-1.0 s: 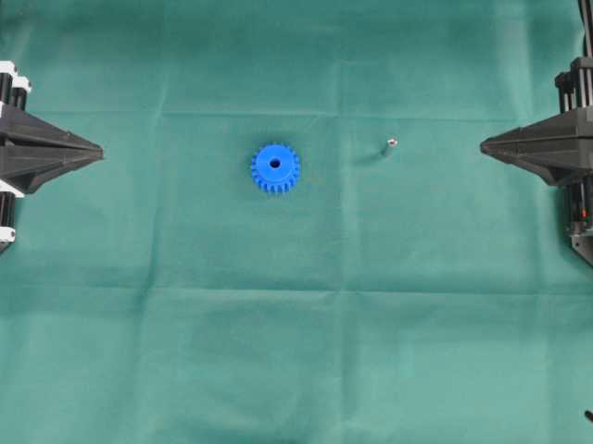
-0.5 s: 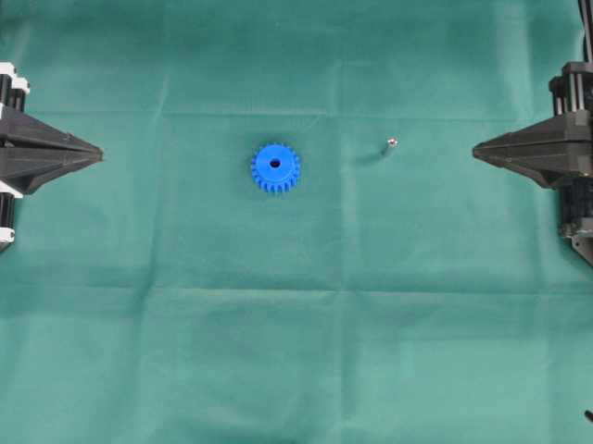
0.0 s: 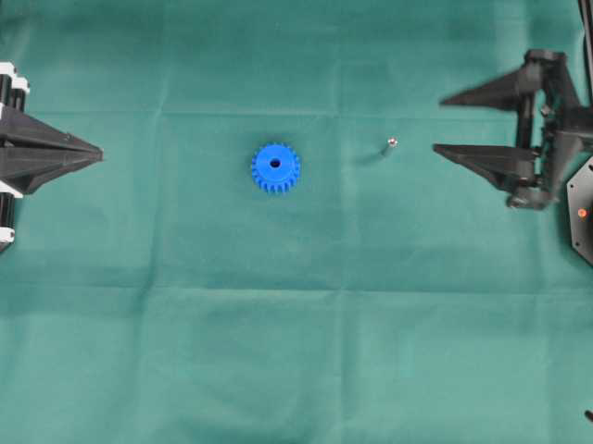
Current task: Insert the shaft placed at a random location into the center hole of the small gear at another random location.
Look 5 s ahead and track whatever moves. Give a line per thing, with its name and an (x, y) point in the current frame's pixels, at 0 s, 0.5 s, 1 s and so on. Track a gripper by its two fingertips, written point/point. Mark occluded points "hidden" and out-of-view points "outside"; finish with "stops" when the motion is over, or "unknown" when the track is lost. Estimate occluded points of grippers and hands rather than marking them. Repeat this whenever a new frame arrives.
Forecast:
small metal shaft: (389, 147) (389, 147) (389, 147) (389, 147) (389, 144) (389, 143) (390, 133) (374, 137) (311, 146) (288, 152) (274, 157)
right gripper: (440, 103)/(433, 147) (402, 103)/(391, 144) (397, 111)/(385, 151) (392, 119)/(380, 153) (387, 131)/(383, 142) (387, 129)/(383, 140) (388, 119)/(384, 131) (372, 123)/(369, 134) (308, 131)/(304, 143) (282, 138)/(278, 150) (266, 143)/(262, 155)

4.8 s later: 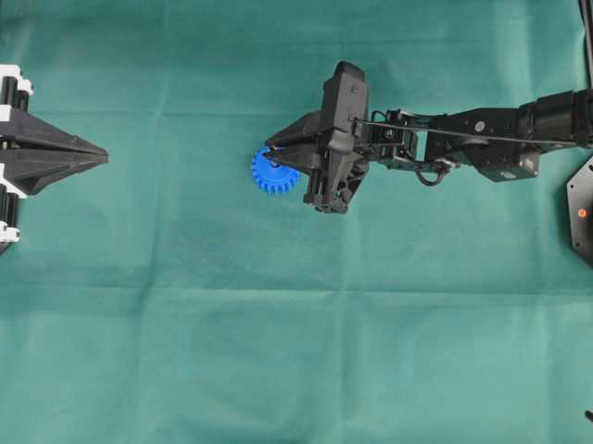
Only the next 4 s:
right gripper: (266, 142)/(262, 154) (266, 143)/(262, 155) (268, 148)/(264, 160) (270, 152)/(266, 164) (270, 143)/(264, 173) (268, 139)/(260, 176) (264, 128)/(255, 168) (295, 126)/(287, 167) (326, 126)/(319, 167)

